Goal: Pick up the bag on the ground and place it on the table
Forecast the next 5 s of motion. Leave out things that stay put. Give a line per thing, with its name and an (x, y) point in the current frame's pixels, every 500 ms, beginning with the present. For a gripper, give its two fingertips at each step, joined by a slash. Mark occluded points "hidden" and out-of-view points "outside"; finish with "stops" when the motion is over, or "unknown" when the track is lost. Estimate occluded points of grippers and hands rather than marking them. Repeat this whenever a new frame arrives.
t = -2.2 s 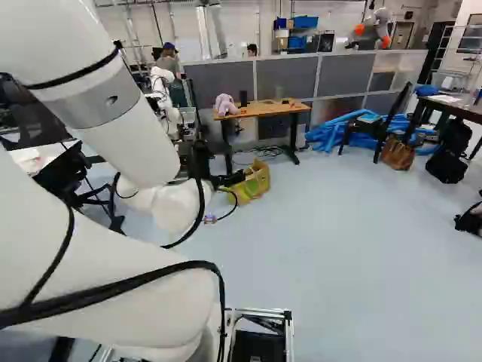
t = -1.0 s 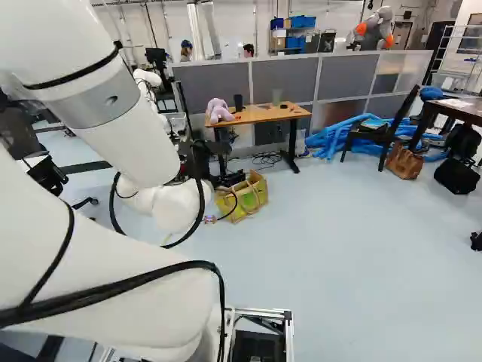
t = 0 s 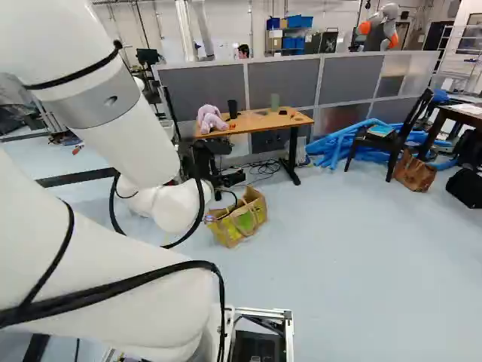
yellow and green burlap tote bag: (236, 219) (236, 232) (236, 247) (236, 260) stops
black gripper with orange fingertips: (245, 175)/(212, 174) (245, 175)/(212, 174) (245, 175)/(212, 174) (245, 174)/(212, 173) (246, 176)/(213, 173) (249, 186)/(215, 179) (247, 199)/(215, 189) (244, 210)/(214, 199) (244, 217)/(215, 204) (245, 222)/(217, 208) (246, 226)/(219, 213)

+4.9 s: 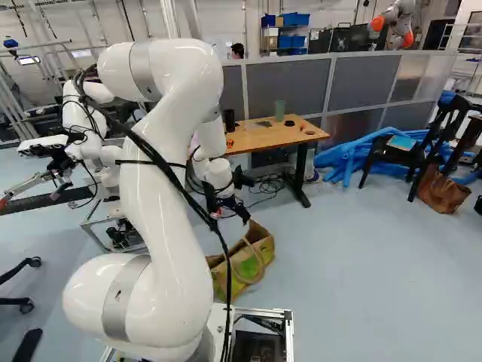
black gripper with orange fingertips: (246, 225)/(218, 212) (245, 230)/(221, 217) (245, 236)/(224, 221) (245, 242)/(226, 226) (245, 246)/(226, 231) (245, 250)/(227, 236) (246, 255)/(227, 241) (246, 259)/(228, 245) (246, 262)/(229, 250) (246, 265)/(230, 253) (243, 265)/(235, 257)

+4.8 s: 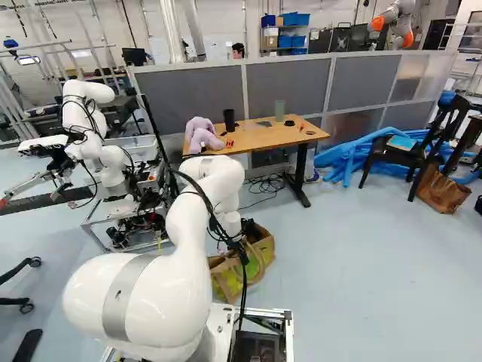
yellow and green burlap tote bag: (237, 264) (238, 266) (238, 266) (239, 263) (238, 259) (238, 255) (237, 251) (237, 247) (236, 242) (235, 238) (234, 233)
black gripper with orange fingertips: (245, 266)/(233, 255) (240, 264)/(237, 260) (239, 262)/(237, 260) (239, 258)/(237, 256) (238, 254)/(237, 251) (237, 249)/(236, 247) (236, 245)/(235, 243) (236, 241)/(234, 238) (235, 236)/(233, 234) (233, 232)/(232, 230) (233, 228)/(231, 225)

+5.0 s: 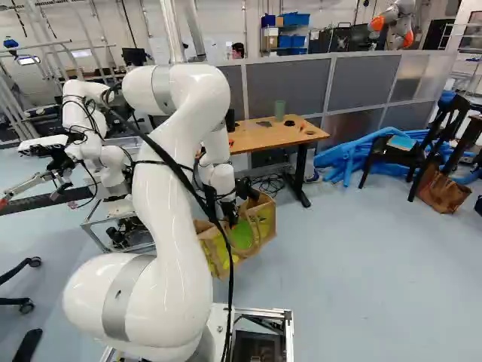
yellow and green burlap tote bag: (234, 233) (234, 225) (235, 216) (238, 209) (241, 201) (242, 195) (244, 189) (245, 183) (248, 179) (249, 176) (248, 171)
black gripper with orange fingertips: (233, 228)/(231, 225) (234, 221)/(232, 219) (235, 213)/(234, 210) (238, 205)/(236, 203) (242, 197)/(240, 195) (244, 189)/(242, 187) (246, 183)/(244, 181) (247, 177)/(246, 175) (250, 171)/(249, 169) (252, 165)/(250, 163) (250, 160)/(249, 157)

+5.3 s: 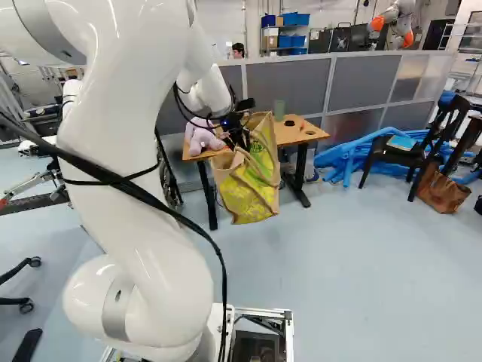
yellow and green burlap tote bag: (248, 169) (249, 164) (249, 156) (247, 146) (247, 135) (250, 123) (260, 113) (261, 109) (244, 114) (221, 121) (216, 122)
black gripper with orange fingertips: (249, 156)/(248, 154) (250, 149)/(249, 147) (250, 140)/(249, 138) (249, 130)/(247, 128) (249, 119)/(247, 116) (252, 106)/(250, 104) (257, 92)/(255, 91) (258, 88)/(255, 86) (246, 98)/(243, 96) (230, 111)/(228, 109) (225, 114)/(223, 111)

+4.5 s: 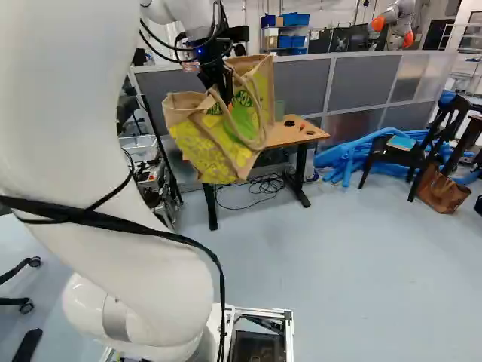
black gripper with orange fingertips: (230, 111)/(228, 109) (225, 114)/(223, 111) (222, 115)/(221, 112) (223, 115)/(221, 112) (223, 115)/(221, 112) (223, 115)/(221, 112) (223, 115)/(221, 112) (223, 115)/(221, 112) (223, 115)/(221, 112) (222, 117)/(221, 114) (222, 119)/(221, 116)

